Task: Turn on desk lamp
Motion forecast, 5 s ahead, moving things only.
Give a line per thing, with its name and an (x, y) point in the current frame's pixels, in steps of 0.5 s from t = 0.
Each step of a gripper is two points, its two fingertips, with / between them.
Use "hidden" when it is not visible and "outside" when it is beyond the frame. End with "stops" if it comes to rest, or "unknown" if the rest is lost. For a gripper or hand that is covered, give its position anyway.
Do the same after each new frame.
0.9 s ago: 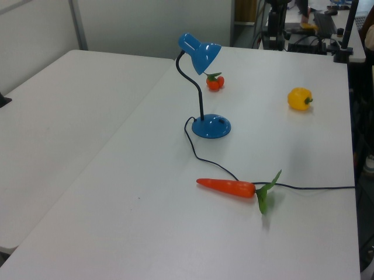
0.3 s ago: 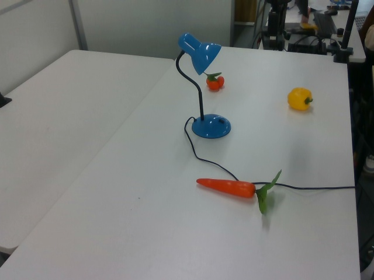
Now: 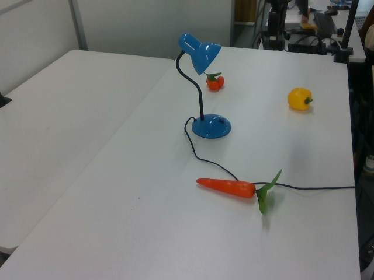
gripper: (278, 35)/(273, 46) (278, 35)/(273, 46) (277, 41)/(274, 47) (275, 45)/(275, 45) (268, 59)/(268, 59) (255, 90)/(255, 90) (243, 112)/(243, 112) (231, 120)/(231, 120) (224, 119)/(224, 120) (222, 119)/(222, 119) (220, 120)/(220, 120)

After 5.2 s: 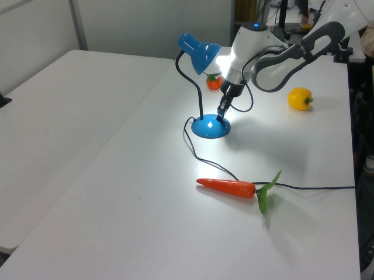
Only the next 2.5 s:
gripper: (219, 120)/(219, 120) (219, 119)/(219, 119) (238, 111)/(238, 111) (258, 84)/(258, 84) (268, 56)/(267, 57) (275, 45)/(270, 54)

